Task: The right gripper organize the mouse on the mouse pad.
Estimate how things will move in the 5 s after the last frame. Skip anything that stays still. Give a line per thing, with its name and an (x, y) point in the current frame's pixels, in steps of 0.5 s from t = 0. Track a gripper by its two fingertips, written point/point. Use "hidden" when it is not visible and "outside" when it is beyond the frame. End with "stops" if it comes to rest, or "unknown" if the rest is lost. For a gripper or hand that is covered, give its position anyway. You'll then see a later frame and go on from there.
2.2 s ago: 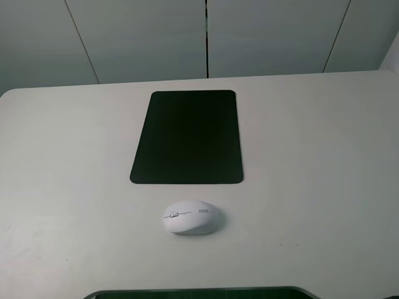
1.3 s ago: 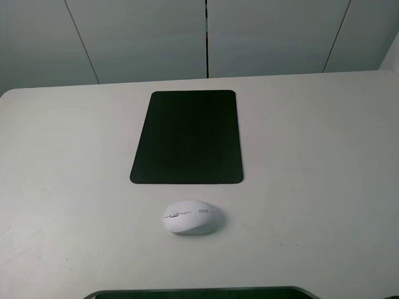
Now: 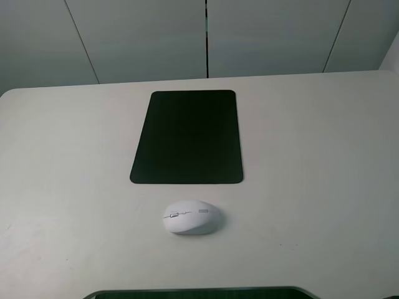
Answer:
white computer mouse: (192, 217) (192, 217) (192, 217) (192, 217) (192, 217) (192, 216) (191, 215) (189, 211) (181, 200) (174, 189) (179, 156)
right gripper: outside (306, 141)/(315, 121) (250, 188)/(255, 160) (220, 218)/(222, 184) (201, 235)/(203, 199) (194, 238)/(196, 203) (195, 235)/(196, 203) (193, 231)/(195, 201) (182, 219)/(189, 191) (170, 207)/(184, 181) (170, 169)/(192, 152)

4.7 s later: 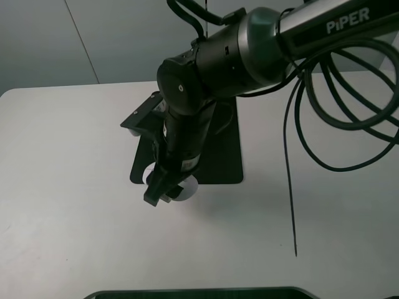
white computer mouse: (170, 181) (186, 137) (197, 117) (197, 123) (199, 129) stops
right gripper: (163, 199)/(182, 174) (174, 146)/(200, 135) (183, 122)/(211, 119) (183, 128)/(211, 125) (185, 133)/(212, 130) (173, 134)/(225, 130) (168, 117)/(227, 113) (221, 117)/(277, 116) (316, 112)/(363, 115) outside outside

